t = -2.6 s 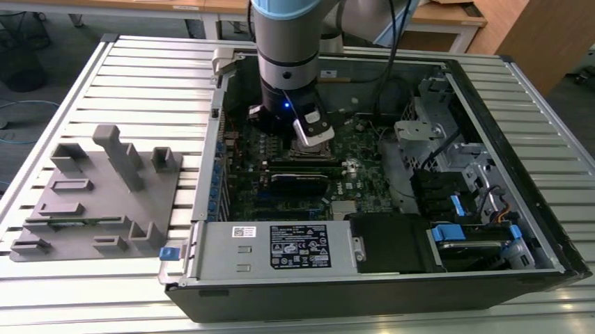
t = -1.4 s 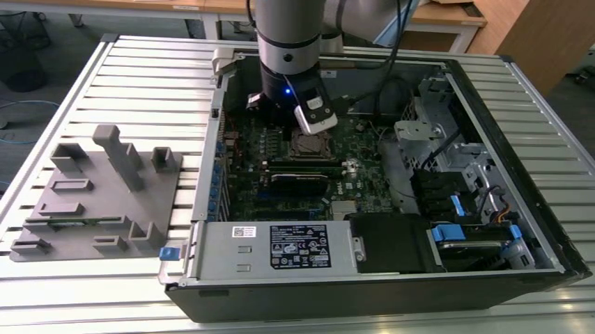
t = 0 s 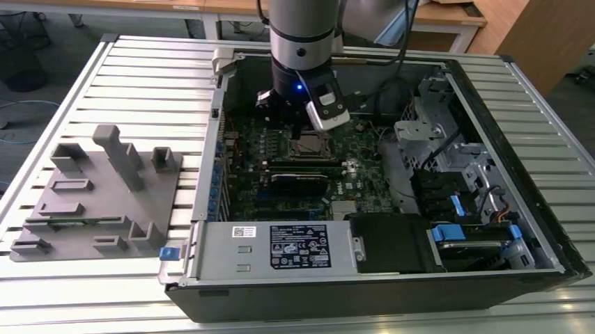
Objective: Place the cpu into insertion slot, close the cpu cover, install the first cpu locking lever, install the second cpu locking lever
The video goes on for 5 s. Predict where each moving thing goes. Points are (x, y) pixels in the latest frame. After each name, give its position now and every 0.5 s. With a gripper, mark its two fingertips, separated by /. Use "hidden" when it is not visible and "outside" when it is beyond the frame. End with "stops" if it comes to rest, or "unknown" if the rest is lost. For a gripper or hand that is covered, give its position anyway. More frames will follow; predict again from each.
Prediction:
gripper: (298, 143)/(298, 143) (300, 145)/(299, 145) (300, 147)/(299, 147) (300, 150)/(299, 150) (300, 153)/(299, 153) (300, 156)/(299, 156) (300, 159)/(299, 159) (299, 161)/(299, 161) (298, 163)/(297, 163) stops

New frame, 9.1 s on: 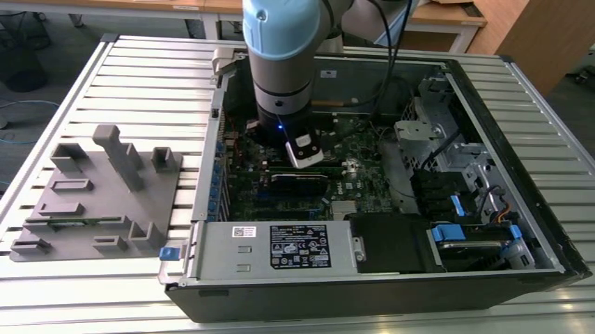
gripper: (287, 163)/(286, 163) (287, 161)/(286, 161) (287, 156)/(287, 156) (287, 152)/(287, 152) (287, 151)/(287, 151) (288, 157)/(288, 157) (289, 158)/(288, 158) (292, 156)/(292, 156) (298, 155)/(298, 155) (305, 154)/(305, 154) (310, 153)/(310, 153)

